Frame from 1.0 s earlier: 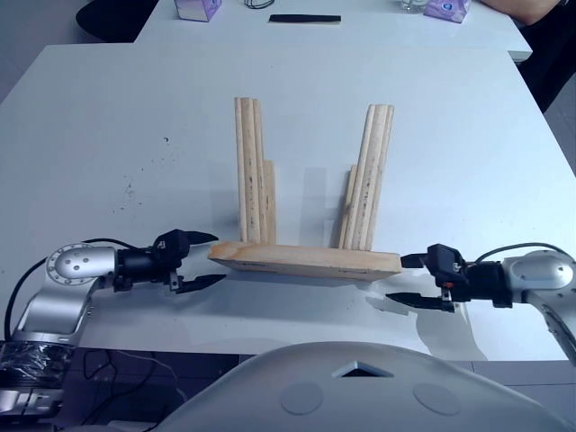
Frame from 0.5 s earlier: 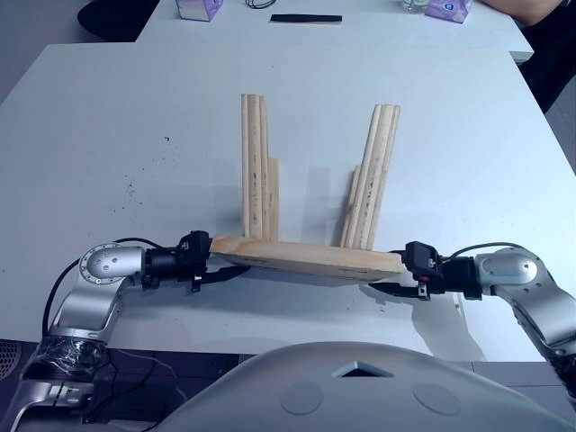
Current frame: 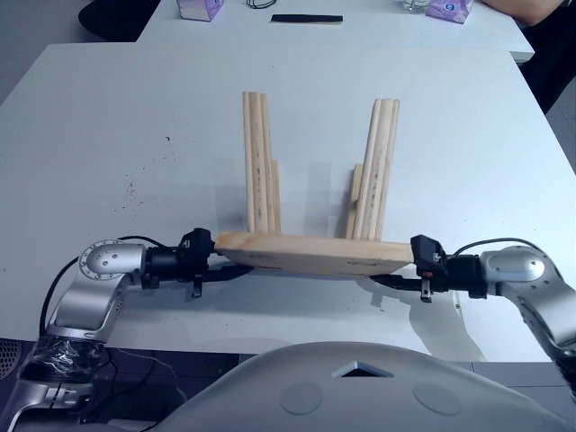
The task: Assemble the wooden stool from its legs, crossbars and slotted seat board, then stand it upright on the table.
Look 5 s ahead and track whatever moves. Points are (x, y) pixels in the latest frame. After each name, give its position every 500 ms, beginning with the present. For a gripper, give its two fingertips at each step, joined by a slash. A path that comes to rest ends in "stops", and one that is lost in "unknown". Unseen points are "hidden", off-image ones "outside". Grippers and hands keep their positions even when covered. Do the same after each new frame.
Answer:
wooden stool: (315, 202) (323, 193) (322, 127) (310, 123) (298, 130) (305, 138) (305, 138) (298, 134) (300, 147) (309, 174) (309, 176)
left gripper: (249, 252)/(254, 267) (237, 234)/(243, 254) (213, 183)/(221, 192) (230, 170)/(236, 159) (229, 181)/(237, 171) (227, 177)/(236, 180) (215, 184)/(241, 222) (248, 166)/(267, 207) (253, 199)/(262, 228) (257, 231)/(260, 247) (257, 234)/(261, 248)
right gripper: (372, 262)/(370, 277) (401, 247)/(396, 263) (450, 162)/(444, 164) (413, 137)/(406, 122) (388, 158)/(381, 155) (382, 161)/(372, 163) (408, 172)/(386, 201) (353, 172)/(346, 210) (356, 171)/(351, 212) (359, 191)/(360, 237) (358, 212)/(357, 242)

